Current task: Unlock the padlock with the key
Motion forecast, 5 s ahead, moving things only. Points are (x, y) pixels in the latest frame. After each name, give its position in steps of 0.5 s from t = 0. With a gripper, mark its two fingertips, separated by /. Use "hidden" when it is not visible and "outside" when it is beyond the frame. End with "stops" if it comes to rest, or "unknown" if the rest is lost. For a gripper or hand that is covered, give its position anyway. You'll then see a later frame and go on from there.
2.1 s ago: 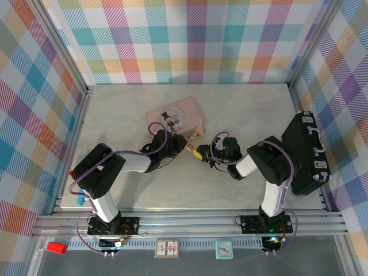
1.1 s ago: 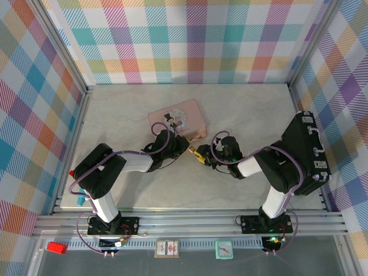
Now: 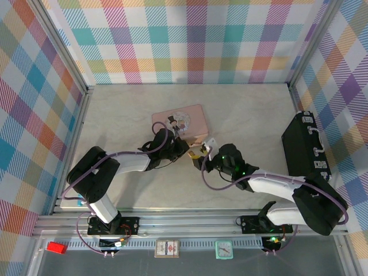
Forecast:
robot's right gripper: (193, 156)/(201, 149) (191, 165)/(196, 157) (193, 162)/(196, 157) (191, 159)/(194, 155) (192, 158)/(195, 155) (193, 159)/(195, 156) (192, 159)/(194, 157) (192, 159)/(195, 156) (192, 159)/(195, 156) (192, 159)/(194, 157) (193, 159)/(193, 158)

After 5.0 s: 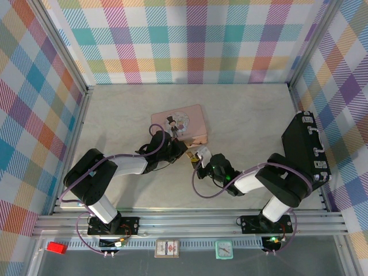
brass padlock: (187, 152) (189, 152) (191, 151) (193, 150) (194, 149) (194, 148) (194, 147) (194, 148) (194, 148) (193, 147) (191, 145)
small silver key: (193, 159) (193, 159) (195, 158) (196, 158) (196, 157) (196, 157) (196, 157) (195, 157) (195, 157) (193, 156) (187, 154)
robot's left gripper: (187, 148)/(188, 148) (188, 148)/(188, 148) (188, 150)/(190, 148) (182, 152)/(187, 147) (157, 132)/(168, 129) (153, 138)/(164, 134) (156, 136)/(166, 132) (157, 136)/(168, 133) stops
robot's right gripper: (193, 159)/(193, 158) (193, 160)/(194, 159) (194, 161)/(194, 161) (197, 160)/(197, 159) (194, 156)/(195, 156) (196, 158)/(199, 158) (197, 150)/(201, 150) (192, 145)/(196, 145) (191, 144)/(193, 144) (193, 142)/(193, 143) (191, 141)/(191, 141)

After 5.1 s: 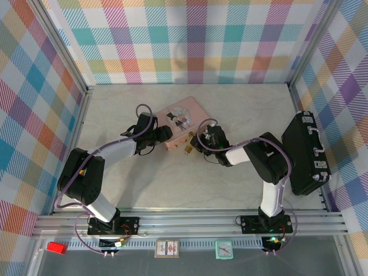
brass padlock: (190, 145) (190, 143) (191, 140) (197, 138) (208, 140) (221, 145) (230, 160) (229, 160) (227, 159) stops
small silver key: (186, 154) (185, 151) (185, 147) (190, 144) (201, 145) (216, 152) (227, 168) (227, 170) (226, 168) stops
robot's left gripper: (160, 137)/(169, 132) (160, 137)/(169, 132) (160, 137)/(169, 133) (160, 137)/(169, 133) (156, 137)/(165, 133) (142, 138)/(153, 135) (132, 147)/(145, 144) (129, 146)/(145, 143) (128, 145)/(146, 142) (127, 145)/(146, 142) (117, 134)/(137, 129)
robot's right gripper: (191, 140)/(191, 141) (192, 139)/(192, 139) (196, 135)/(196, 136) (200, 135)/(200, 135) (208, 134)/(208, 134) (224, 140)/(224, 140) (234, 158)/(234, 158) (230, 155)/(230, 155) (226, 154)/(227, 154) (225, 150)/(229, 151) (232, 127)/(244, 128)

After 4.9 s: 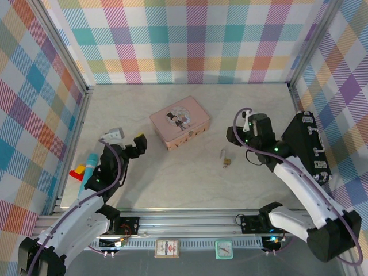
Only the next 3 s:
robot's left gripper: (119, 138)/(140, 134) (108, 130)/(130, 124) (105, 138)/(126, 133) (111, 139)/(131, 136) stops
robot's right gripper: (230, 130)/(240, 131) (232, 128)/(252, 125) (240, 134)/(261, 132) (244, 135)/(264, 134) (241, 134)/(260, 133) stops

